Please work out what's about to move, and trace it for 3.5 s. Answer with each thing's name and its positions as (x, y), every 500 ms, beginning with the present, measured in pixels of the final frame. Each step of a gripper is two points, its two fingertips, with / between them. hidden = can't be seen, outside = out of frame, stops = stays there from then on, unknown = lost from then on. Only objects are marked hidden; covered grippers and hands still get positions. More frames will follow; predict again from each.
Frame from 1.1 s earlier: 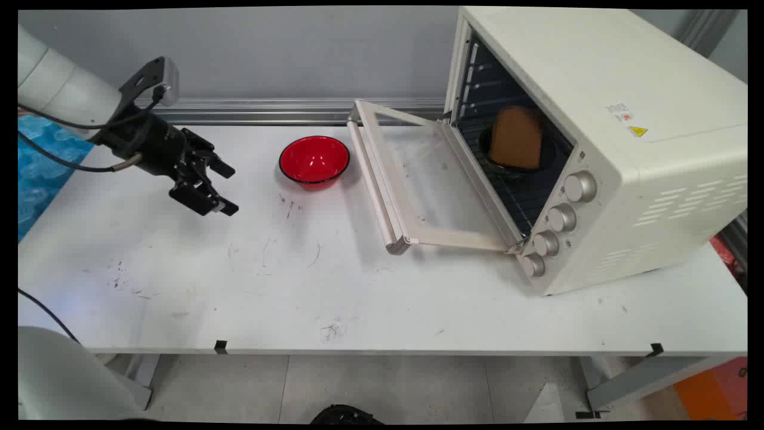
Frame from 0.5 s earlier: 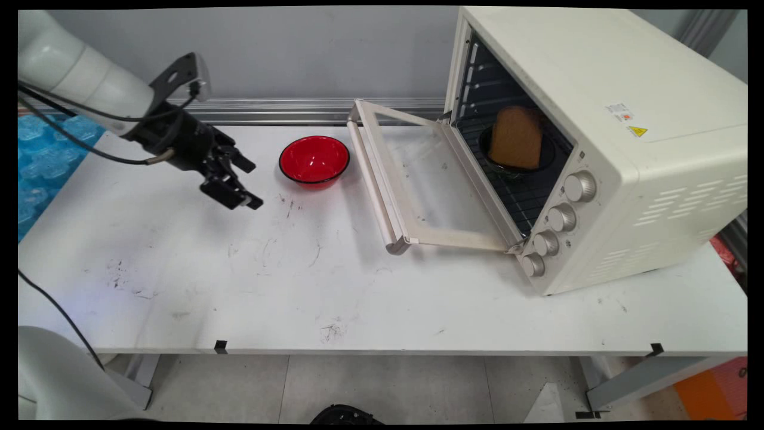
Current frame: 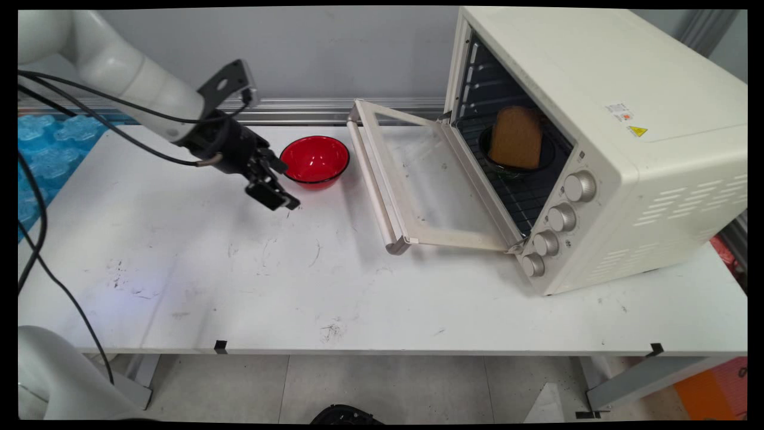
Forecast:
toaster oven glass door: (427, 179) (427, 179) (427, 179) (427, 179) (428, 178) (435, 168) (445, 155) (451, 148)
robot gripper: (297, 204)/(285, 168) (328, 205)/(320, 183) (345, 204)/(339, 189) (358, 203)/(354, 193) (371, 199)/(369, 194) (390, 180)/(388, 176) (414, 159)/(411, 154) (430, 147)/(426, 141)

